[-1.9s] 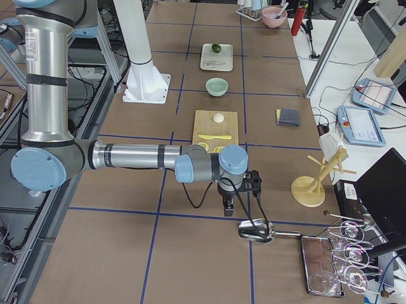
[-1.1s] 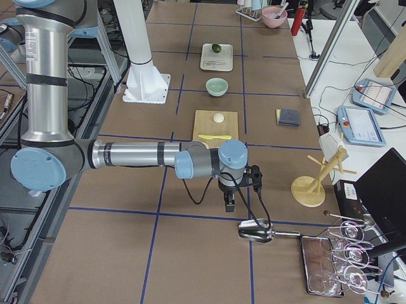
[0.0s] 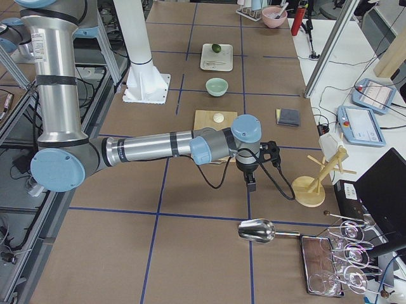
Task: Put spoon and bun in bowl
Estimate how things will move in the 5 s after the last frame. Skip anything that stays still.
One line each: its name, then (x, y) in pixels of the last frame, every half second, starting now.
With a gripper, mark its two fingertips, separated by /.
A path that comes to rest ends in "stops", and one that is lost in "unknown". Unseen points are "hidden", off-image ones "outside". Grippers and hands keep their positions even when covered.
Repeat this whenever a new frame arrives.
white spoon: (214, 63) (214, 63) (214, 63) (214, 63) (214, 63) (214, 63) (214, 63) (215, 62) (216, 62) (217, 63) (218, 71)
robot's left gripper: outside outside/(233, 3) (232, 21)/(226, 24) (227, 42)/(225, 48) (221, 53)/(221, 60) (217, 59)/(217, 65) (217, 60)/(217, 67) (217, 63)/(217, 65) (217, 62)/(217, 63) (221, 66)/(222, 66) (223, 76)/(224, 76)

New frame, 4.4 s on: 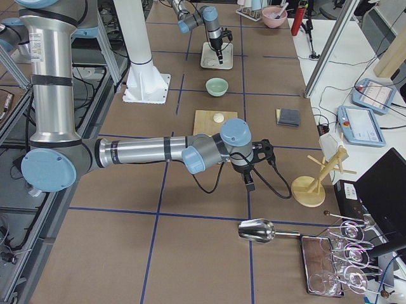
white spoon: (216, 61) (218, 69) (220, 76) (221, 84) (221, 84) (221, 84) (221, 84) (221, 84) hidden hidden (221, 84)
robot's left gripper: (219, 63)/(220, 64) (223, 74)/(224, 74) (222, 79)/(222, 80) (220, 76)/(222, 80) (228, 49)/(226, 56) (247, 18)/(240, 25) outside/(236, 4) outside/(223, 0) stops
robot's right gripper: (244, 167)/(250, 187) (243, 167)/(250, 187) (243, 167)/(249, 187) (243, 167)/(249, 187) (243, 160)/(250, 179) (243, 135)/(250, 153) (238, 108)/(244, 123) (230, 93)/(234, 106) (221, 101)/(225, 111) (222, 111)/(225, 120) (217, 112)/(219, 120)

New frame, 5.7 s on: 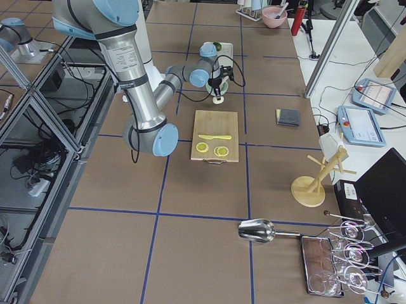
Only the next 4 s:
white round bun: (218, 99) (217, 95) (217, 91) (216, 88) hidden hidden hidden (216, 88) (216, 88)
robot's right gripper: (218, 99)/(218, 101) (219, 78)/(219, 80) (217, 75)/(218, 82) (234, 79)/(239, 89) (254, 120)/(263, 133) (236, 163)/(241, 182) (223, 176)/(227, 196) stops

